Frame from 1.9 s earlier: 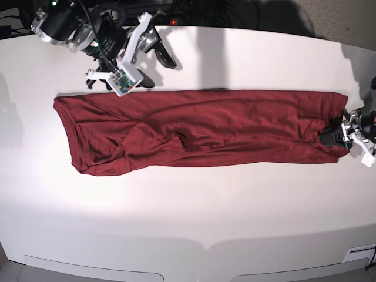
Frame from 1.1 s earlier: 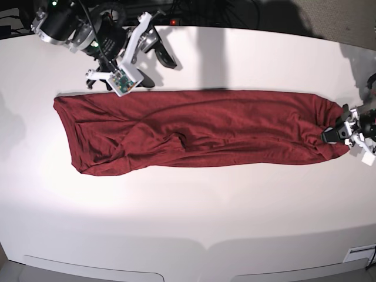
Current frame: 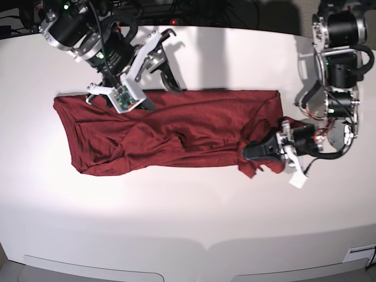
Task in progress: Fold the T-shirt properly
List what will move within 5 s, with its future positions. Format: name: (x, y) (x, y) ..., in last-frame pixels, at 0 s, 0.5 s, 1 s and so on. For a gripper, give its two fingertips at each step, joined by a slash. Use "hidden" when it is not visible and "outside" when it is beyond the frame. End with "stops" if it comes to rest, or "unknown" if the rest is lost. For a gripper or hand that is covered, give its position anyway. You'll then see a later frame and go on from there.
dark red T-shirt: (172, 130) (157, 130) (149, 130) (143, 130) (136, 129) stops
robot's left gripper: (247, 154)/(246, 154) (194, 135)/(193, 136) (183, 146)/(182, 147) (159, 135)/(158, 135) (147, 131)/(145, 131) (159, 150)/(148, 144) (197, 156)/(186, 148) (218, 137)/(209, 133) (214, 150)/(205, 145) (226, 155)/(216, 148) (224, 159)/(214, 153)
robot's right gripper: (183, 90)/(163, 109) (183, 90)/(163, 109) (183, 90)/(163, 109) (182, 97)/(162, 116) (182, 96)/(162, 116) (182, 96)/(162, 116) (182, 95)/(162, 114) (186, 94)/(166, 114) (186, 94)/(166, 114) (188, 93)/(168, 113) (140, 86)/(121, 103)

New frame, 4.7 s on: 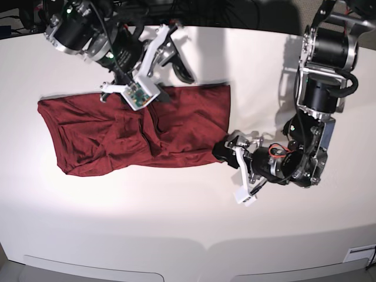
robot's left gripper: (225, 157)/(215, 150) (227, 154)/(216, 148) (219, 145)/(211, 140) (229, 145)/(219, 137) (225, 145)/(215, 139) (216, 143)/(207, 137) (221, 142)/(212, 134) (210, 142)/(210, 141) (177, 149)/(177, 149) (142, 158)/(141, 158) (123, 169)/(122, 169)
robot's right gripper: (192, 81)/(174, 102) (100, 84)/(80, 97) (91, 79)/(71, 90) (94, 82)/(74, 93) (93, 89)/(73, 100) (93, 89)/(73, 100) (95, 90)/(75, 100) (95, 90)/(75, 100) (95, 90)/(75, 100) (97, 90)/(77, 101) (97, 93)/(77, 103)

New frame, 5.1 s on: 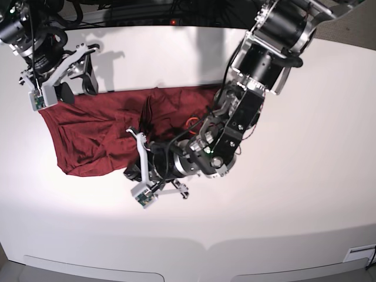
dark red T-shirt: (136, 130) (137, 132) (137, 132) (136, 130) (136, 130) (136, 130) (136, 130) (159, 137) (182, 145) (187, 149) (192, 150)
robot's left gripper: (128, 171)/(128, 171) (136, 191)/(136, 191) (138, 188)/(138, 187) (133, 158)/(130, 154) (138, 155)/(129, 146) (157, 163)/(150, 152) (196, 150)/(189, 141) (198, 124)/(191, 115) (251, 135)/(244, 126) (256, 145)/(249, 136) (255, 145)/(248, 136)
robot's right gripper: (97, 92)/(77, 103) (97, 92)/(77, 103) (98, 93)/(78, 103) (99, 106)/(79, 116) (99, 108)/(79, 118) (102, 112)/(82, 123) (102, 108)/(83, 118) (101, 112)/(82, 122) (100, 116)/(81, 125) (92, 166)/(78, 165) (123, 167)/(110, 166)

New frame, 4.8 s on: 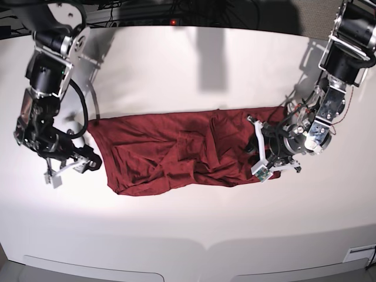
dark red T-shirt: (187, 150) (200, 150) (214, 150) (225, 149) (232, 146) (241, 146) (243, 146) (242, 145) (241, 143) (238, 145) (237, 145)
robot's left gripper: (255, 145)/(248, 136) (255, 145)/(248, 136) (255, 145)/(248, 136) (252, 148)/(244, 139) (250, 159)/(242, 149) (266, 181)/(259, 171) (314, 190)/(307, 181) (323, 189)/(315, 181) (297, 197)/(291, 192) (261, 167)/(253, 162) (244, 139)/(236, 133)
robot's right gripper: (104, 170)/(92, 167) (145, 165)/(134, 164) (152, 167)/(151, 167) (228, 188)/(228, 188) (266, 178)/(265, 178) (277, 190)/(277, 190) (280, 191)/(279, 191) (304, 173)/(297, 177) (262, 201)/(252, 208) (241, 184)/(232, 190) (241, 184)/(232, 189)

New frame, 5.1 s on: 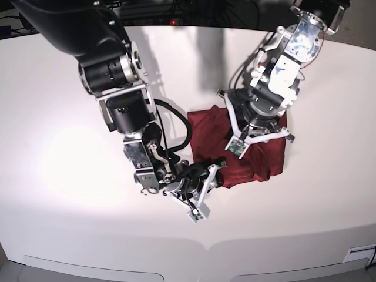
robot's left gripper: (247, 137)/(239, 132) (288, 157)/(280, 151) (215, 148)/(206, 142) (229, 120)/(221, 115) (247, 135)/(239, 130) (260, 149)/(251, 144) (225, 136)/(216, 129) (235, 117)/(222, 108) (241, 122)/(229, 113) (236, 126)/(235, 126) (279, 142)/(278, 141)
robot's right gripper: (243, 184)/(234, 189) (252, 223)/(241, 231) (169, 233)/(156, 239) (147, 225)/(135, 231) (147, 225)/(135, 230) (148, 217)/(136, 223) (148, 216)/(136, 221) (149, 216)/(137, 221) (149, 216)/(137, 221) (149, 216)/(137, 221) (149, 212)/(137, 217)

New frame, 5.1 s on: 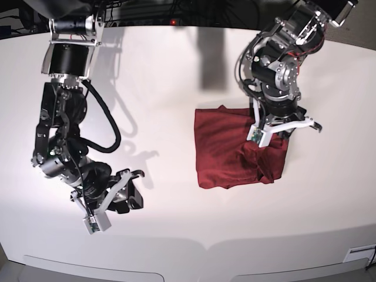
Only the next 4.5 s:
dark red T-shirt: (241, 147) (244, 145) (246, 145) (246, 145) (246, 145) (243, 139) (238, 130) (233, 120) (225, 115) (216, 110)
robot's left gripper: (284, 137)/(283, 137) (289, 121)/(288, 120) (293, 125)/(284, 121) (287, 140)/(277, 137) (256, 135)/(246, 133) (257, 137)/(247, 134) (273, 131)/(264, 128) (254, 141)/(246, 136) (232, 139)/(224, 134) (253, 152)/(245, 147)
robot's right gripper: (149, 209)/(138, 215) (149, 207)/(138, 212) (149, 207)/(138, 212) (199, 203)/(188, 209) (231, 195)/(222, 200) (214, 158)/(205, 164) (210, 123)/(202, 131) (209, 83)/(201, 92) (209, 59)/(202, 70) (181, 84)/(172, 93)

